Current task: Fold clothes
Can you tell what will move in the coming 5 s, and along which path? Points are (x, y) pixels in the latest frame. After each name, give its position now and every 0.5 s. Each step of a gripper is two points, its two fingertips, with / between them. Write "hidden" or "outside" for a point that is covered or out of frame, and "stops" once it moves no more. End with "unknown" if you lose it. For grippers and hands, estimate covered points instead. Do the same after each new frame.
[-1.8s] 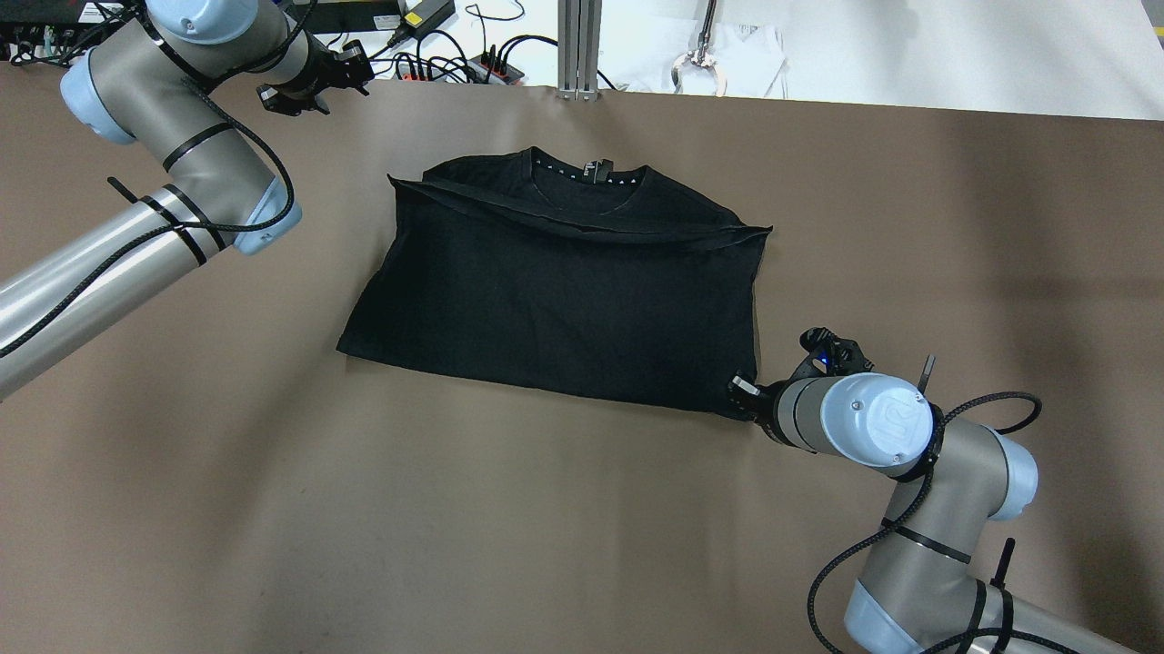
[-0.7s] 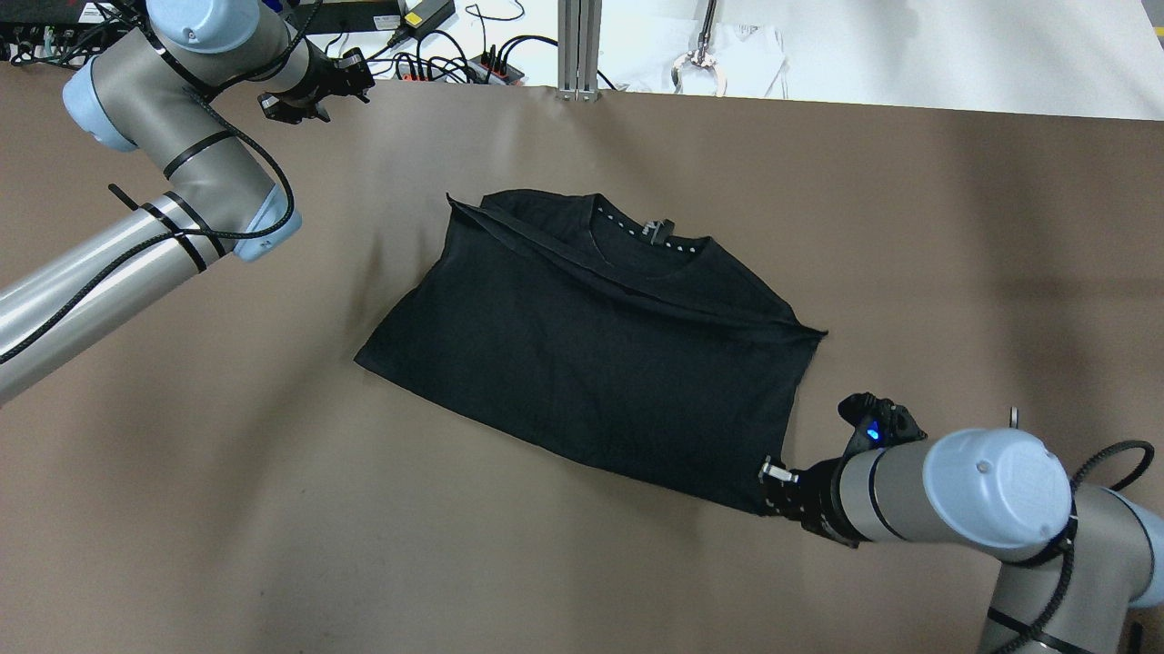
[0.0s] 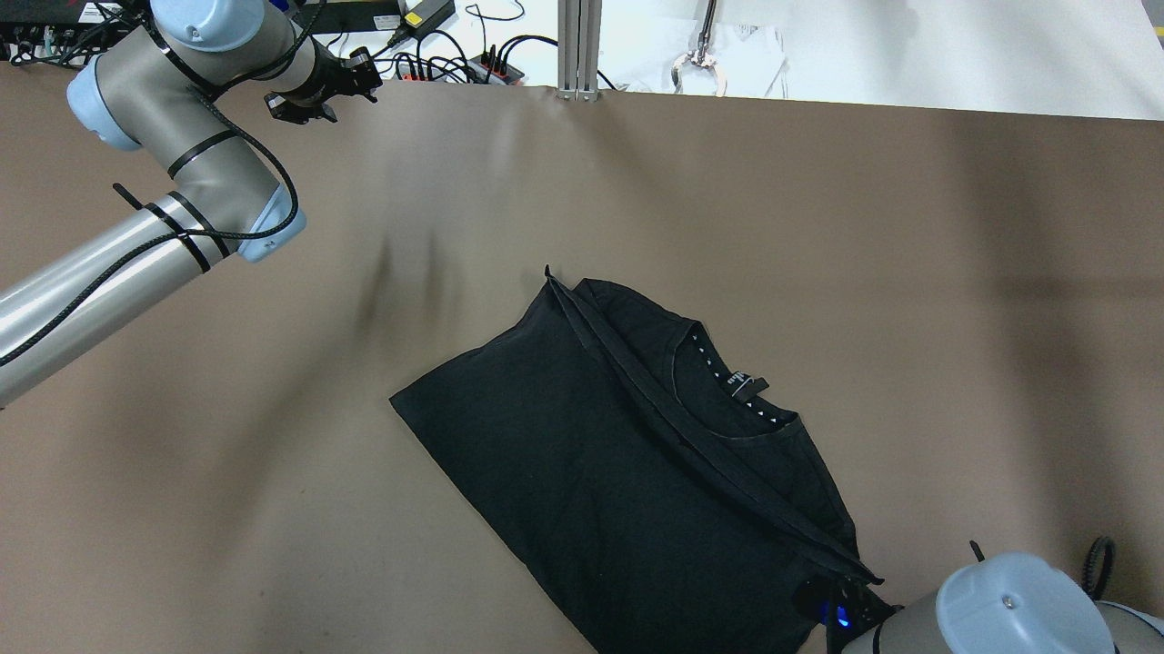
black t-shirt: (640, 480) (640, 480) (640, 480) (640, 480) (640, 480) (623, 461) (598, 434) (579, 392) (560, 347) stops
robot's left gripper: (337, 116)/(379, 95) (343, 219)/(392, 192) (380, 357)/(427, 331) (390, 404)/(433, 382) (395, 418)/(429, 400) (408, 349)/(410, 348) (449, 194)/(451, 193) (494, 106)/(500, 103) (463, 113)/(512, 89) (429, 108)/(485, 78) (418, 110)/(473, 81)
robot's right gripper: outside (691, 616)/(763, 652) (684, 498)/(747, 537) (699, 454)/(760, 496) (704, 446)/(764, 488) (704, 445)/(764, 487) (706, 443)/(766, 485) (711, 438)/(771, 480) (678, 418)/(738, 457) (617, 431)/(675, 437) (616, 472)/(649, 464)

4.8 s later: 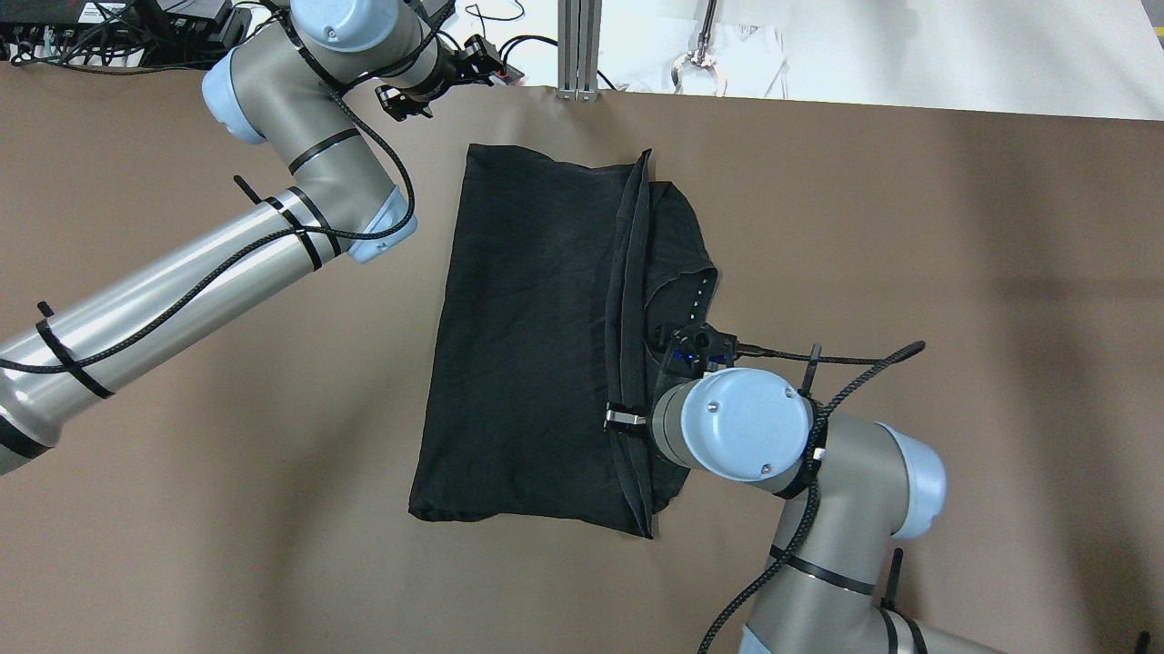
black t-shirt: (558, 342) (558, 342) (559, 343) (571, 365) (578, 378) (578, 378) (578, 378) (578, 378) (578, 378) (590, 388) (618, 414)
robot's left gripper: (422, 107)/(478, 78) (409, 115)/(465, 86) (387, 128)/(441, 100) (382, 129)/(436, 99) (381, 134)/(435, 105) (379, 137)/(433, 108) (367, 148)/(421, 119) (366, 149)/(420, 120) (361, 152)/(415, 123) (356, 156)/(410, 128) (348, 163)/(402, 135)
robot's right gripper: (619, 455)/(656, 451) (624, 476)/(645, 470) (676, 461)/(677, 461) (691, 520)/(693, 519) (684, 525)/(712, 520) (632, 527)/(690, 513) (637, 525)/(660, 517) (636, 539)/(659, 530) (650, 533)/(651, 533) (689, 532)/(689, 532) (748, 571)/(748, 571)

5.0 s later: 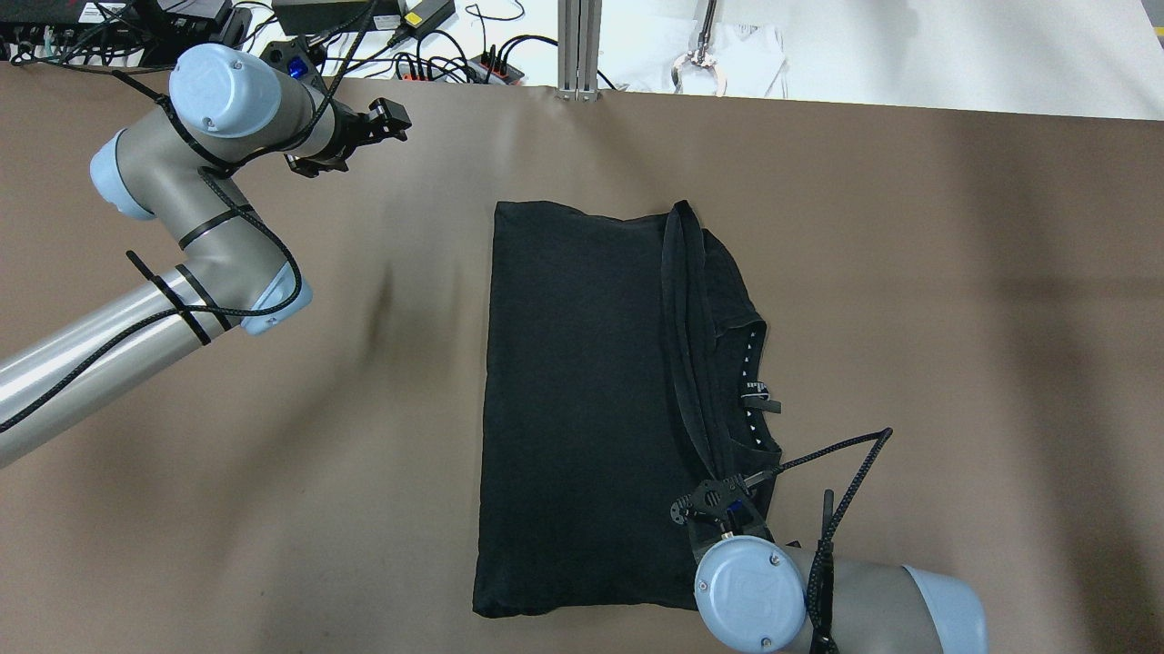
robot's right gripper: (748, 572)/(749, 572) (739, 575)/(761, 567) (695, 510)/(759, 484) (687, 501)/(748, 475) (701, 497)/(759, 466) (735, 479)/(790, 445) (761, 450)/(816, 414) (703, 420)/(761, 390) (677, 438)/(734, 411) (695, 451)/(751, 423) (729, 444)/(784, 412)

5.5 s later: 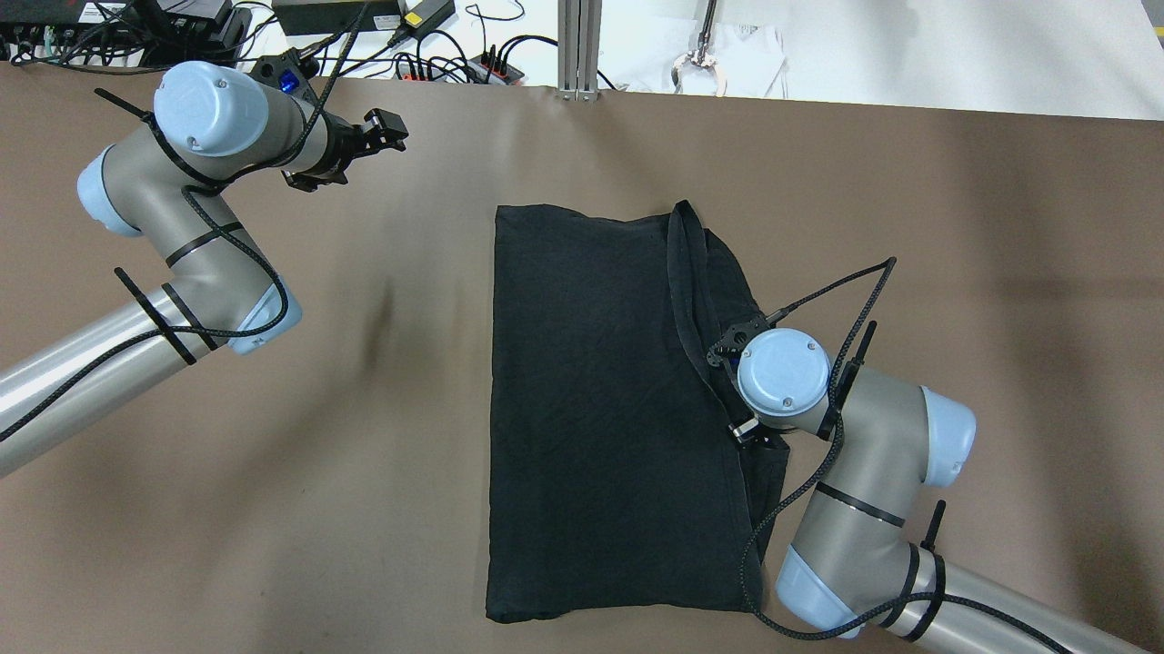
robot's right gripper: (756, 435)/(809, 401) (729, 385)/(785, 351) (669, 354)/(725, 327) (664, 349)/(718, 323) (696, 337)/(748, 308) (758, 320)/(806, 285) (725, 291)/(778, 257) (670, 289)/(725, 264) (684, 287)/(736, 261) (744, 270)/(793, 239) (729, 273)/(786, 247)

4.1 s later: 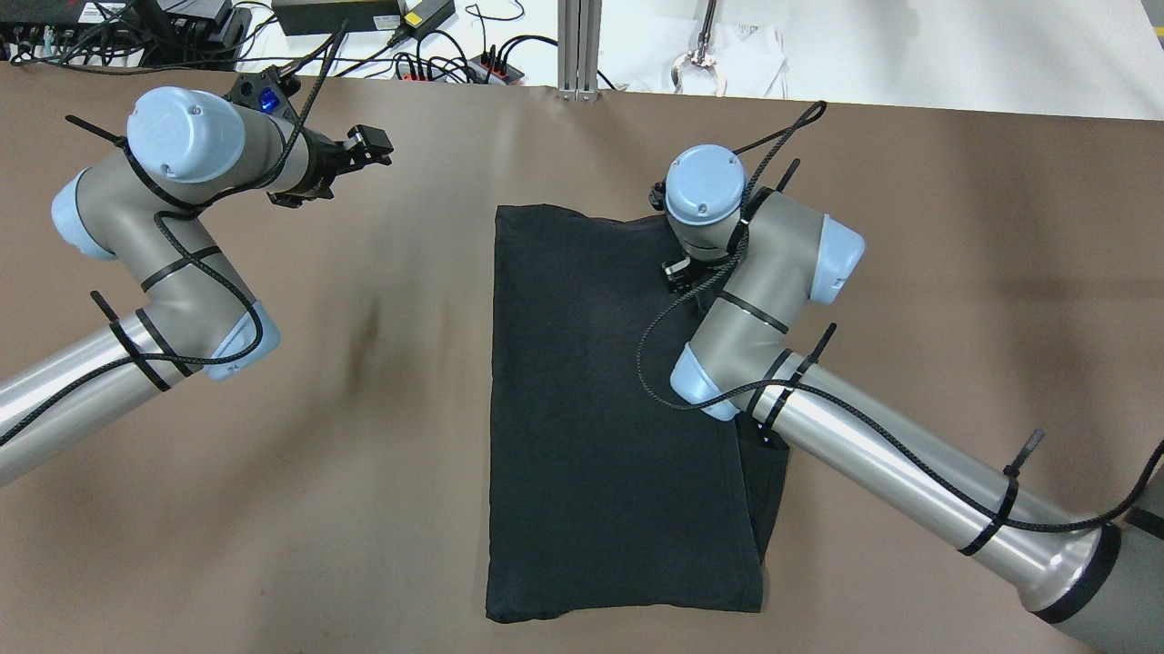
robot's left gripper: (333, 190)/(386, 159) (335, 187)/(387, 155) (337, 187)/(390, 155) (345, 193)/(399, 162) (357, 199)/(410, 168) (363, 201)/(416, 169) (371, 210)/(425, 180) (379, 215)/(433, 184) (378, 213)/(433, 182) (378, 213)/(434, 181) (396, 241)/(449, 203)
robot's right gripper: (690, 286)/(742, 259) (744, 268)/(794, 237) (726, 279)/(785, 257) (688, 373)/(753, 391) (701, 484)/(758, 527) (712, 529)/(759, 573) (712, 546)/(754, 586) (725, 558)/(756, 587) (736, 571)/(739, 574) (731, 570)/(734, 572) (727, 573)/(730, 576)

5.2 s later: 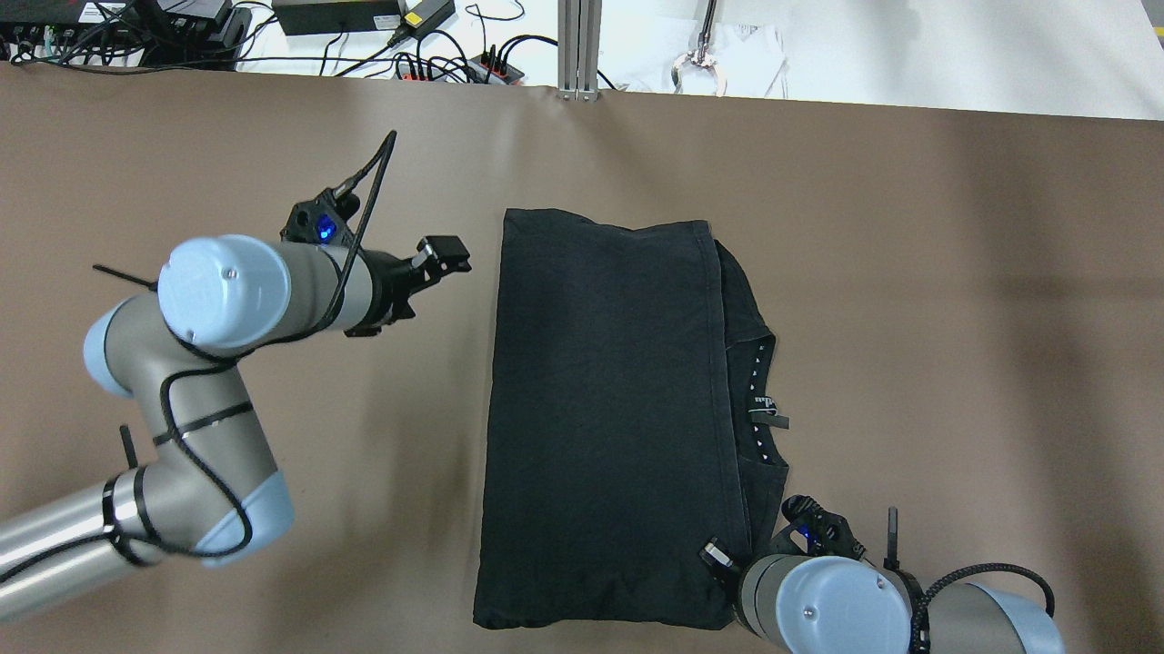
black t-shirt: (624, 427) (624, 442) (624, 454) (624, 456) (625, 441) (627, 406) (629, 372) (629, 353) (630, 337) (631, 321) (631, 320)
robot's left gripper: (416, 313)/(467, 271) (440, 490)/(490, 449) (445, 595)/(484, 566) (453, 631)/(484, 606) (477, 628)/(479, 626) (479, 569)/(481, 567) (468, 392)/(470, 389) (507, 256)/(509, 254) (546, 175)/(548, 172) (512, 172)/(542, 140) (510, 170)/(555, 125)
robot's right gripper: (730, 584)/(732, 586) (729, 600)/(731, 603) (717, 627)/(719, 629) (716, 629)/(718, 632) (717, 629)/(719, 632) (706, 606)/(708, 609) (729, 483)/(731, 486) (737, 380)/(738, 383) (741, 307)/(744, 311) (733, 223)/(766, 263) (719, 213)/(764, 256)

